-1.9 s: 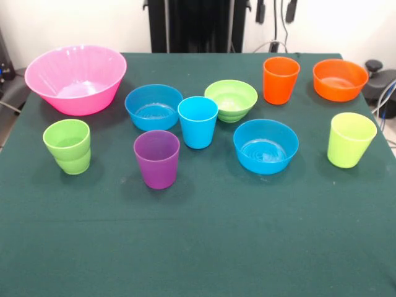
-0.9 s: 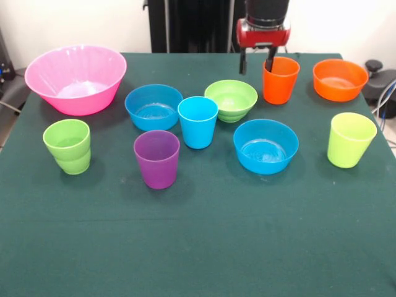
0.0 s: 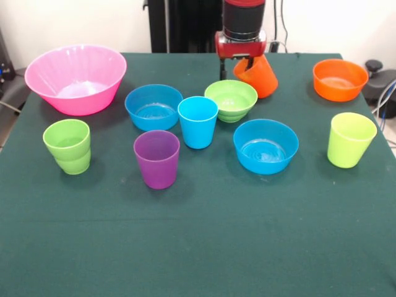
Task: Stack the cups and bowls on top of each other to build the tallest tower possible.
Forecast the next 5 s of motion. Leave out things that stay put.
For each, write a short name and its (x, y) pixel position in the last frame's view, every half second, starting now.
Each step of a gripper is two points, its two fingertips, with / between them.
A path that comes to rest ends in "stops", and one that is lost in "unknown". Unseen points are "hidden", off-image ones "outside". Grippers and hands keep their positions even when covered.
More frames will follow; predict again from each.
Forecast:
orange cup: (257, 76) (255, 76) (258, 75) (262, 75) (267, 76) (270, 63) (277, 39) (284, 32) (283, 32) (271, 31) (252, 36)
gripper: (246, 81)/(228, 81) (245, 83)/(227, 84) (252, 83)/(234, 85) (252, 84)/(248, 84) (254, 82)/(254, 82) (255, 67)/(255, 67) (261, 42)/(261, 42) (269, 34)/(269, 34) (267, 38)/(267, 38) (252, 33)/(252, 33) (234, 38)/(234, 38)

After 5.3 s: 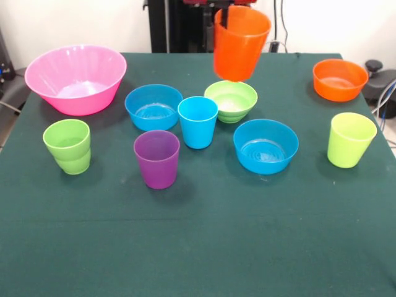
orange cup: (240, 42) (205, 62) (189, 76) (187, 86) (197, 80) (203, 71) (205, 78) (206, 85) (208, 91) (207, 96) (203, 100)
gripper: (217, 48)/(217, 48) (186, 65)/(186, 65) (165, 81)/(165, 81) (164, 91)/(164, 91) (180, 84)/(180, 84) (185, 72)/(185, 72) (186, 81)/(186, 81) (188, 91)/(188, 91) (192, 93)/(192, 93) (193, 100)/(193, 100) (188, 103)/(188, 103)

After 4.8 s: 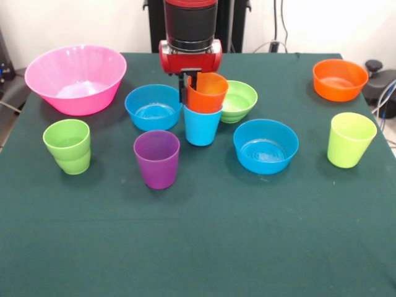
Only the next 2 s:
orange cup: (205, 99) (200, 102) (200, 103) (205, 111) (203, 111)
gripper: (190, 102)/(190, 102) (185, 104)/(185, 104) (185, 105)/(185, 105) (195, 105)/(176, 106) (198, 106)/(177, 107)

